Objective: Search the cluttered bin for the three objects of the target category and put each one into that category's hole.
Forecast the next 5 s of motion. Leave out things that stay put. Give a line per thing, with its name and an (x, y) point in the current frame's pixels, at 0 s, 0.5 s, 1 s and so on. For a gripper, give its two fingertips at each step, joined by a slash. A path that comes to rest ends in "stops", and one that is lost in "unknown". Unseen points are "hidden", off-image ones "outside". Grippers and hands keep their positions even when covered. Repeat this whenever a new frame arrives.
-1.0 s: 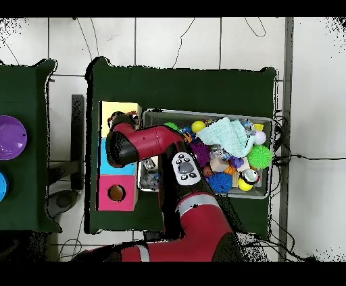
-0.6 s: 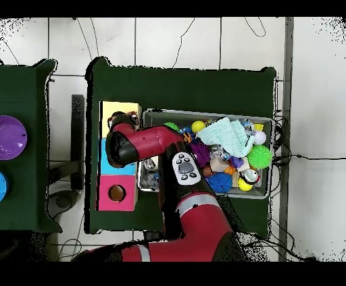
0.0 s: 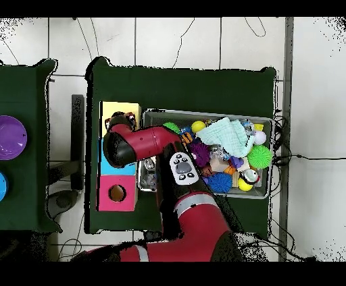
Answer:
gripper: (117, 113)/(125, 110) (117, 118)/(125, 115) (116, 121)/(125, 118) (116, 121)/(125, 118) (116, 121)/(125, 118) (120, 119)/(120, 119) (120, 116)/(120, 116) (120, 111)/(120, 111) (120, 110)/(120, 110) (113, 122)/(124, 117) (115, 125)/(126, 120)

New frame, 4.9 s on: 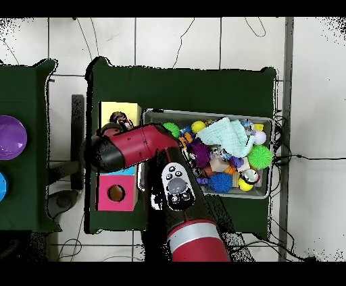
gripper: (114, 125)/(125, 121) (126, 120)/(138, 116) (129, 118)/(141, 114) (131, 122)/(142, 118) (147, 120)/(158, 116) (181, 113)/(193, 111) (230, 109)/(244, 111) (250, 85)/(264, 88) (236, 69)/(250, 72) (216, 70)/(230, 72) (206, 71)/(219, 72)

